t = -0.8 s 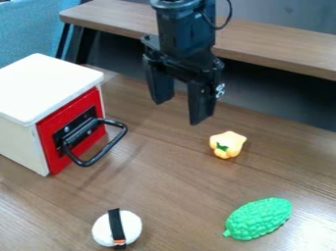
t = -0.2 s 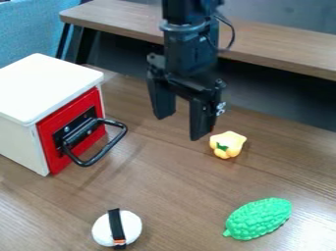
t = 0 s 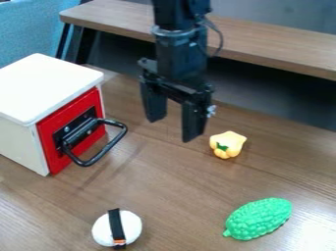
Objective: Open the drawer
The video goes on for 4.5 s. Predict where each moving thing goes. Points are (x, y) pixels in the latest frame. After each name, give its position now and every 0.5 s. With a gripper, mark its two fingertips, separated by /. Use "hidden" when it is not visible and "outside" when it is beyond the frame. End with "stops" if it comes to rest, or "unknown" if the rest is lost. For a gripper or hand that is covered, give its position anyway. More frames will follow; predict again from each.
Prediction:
red-fronted wooden drawer with black handle: (50, 119) (50, 119) (50, 119) (50, 119) (50, 119) (50, 119) (55, 121) (69, 126) (96, 138) (104, 142)
black robot gripper: (156, 120)/(189, 140) (122, 126)/(153, 145) (94, 132)/(123, 151) (92, 134)/(119, 156) (90, 137)/(117, 158) (91, 147)/(118, 168) (100, 155)/(127, 175) (125, 161)/(152, 180) (157, 177)/(185, 198) (166, 183)/(194, 206)

